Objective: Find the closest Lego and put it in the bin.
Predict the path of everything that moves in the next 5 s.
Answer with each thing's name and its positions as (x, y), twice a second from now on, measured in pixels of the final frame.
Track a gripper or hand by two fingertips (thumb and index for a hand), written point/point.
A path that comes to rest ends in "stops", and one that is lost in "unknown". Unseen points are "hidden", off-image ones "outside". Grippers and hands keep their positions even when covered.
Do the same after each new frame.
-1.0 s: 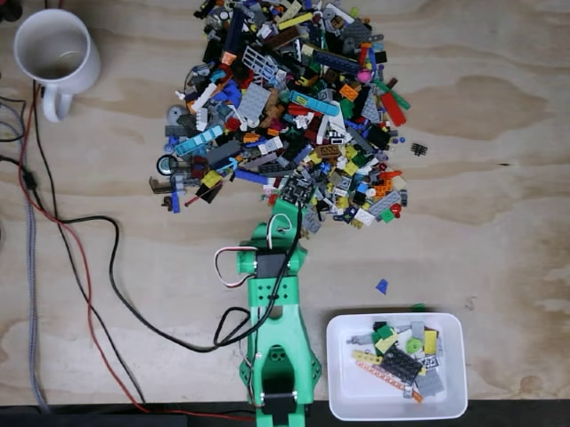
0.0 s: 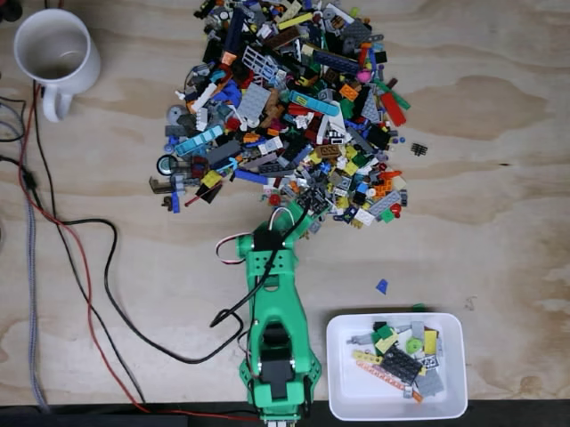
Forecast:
gripper: (272, 254)/(279, 265) (278, 241)/(283, 255) (281, 231)/(285, 245) (283, 235)/(287, 249) (284, 235)/(286, 242) (283, 233)/(284, 238) (291, 236)/(295, 248) (290, 239)/(294, 250) (288, 235)/(289, 238) (286, 231)/(288, 236) (277, 229)/(285, 237)

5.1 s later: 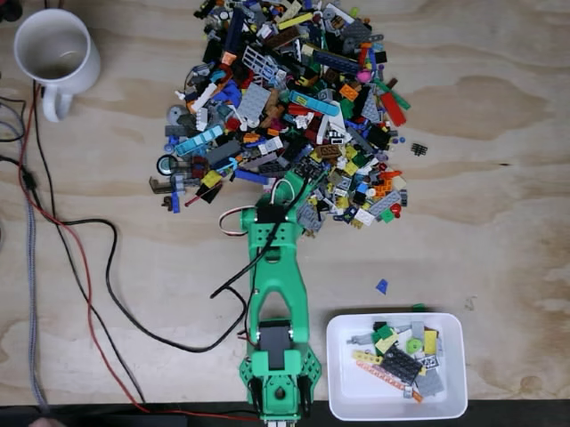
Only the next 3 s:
human hand: outside (45, 425)/(94, 425) (50, 424)/(109, 425) (48, 424)/(105, 425) (50, 424)/(105, 425) outside outside
gripper: (273, 226)/(280, 233) (273, 219)/(279, 225) (280, 215)/(286, 221) (277, 212)/(280, 216) (284, 213)/(288, 217) (343, 237)/(345, 242) (391, 314)/(391, 320)

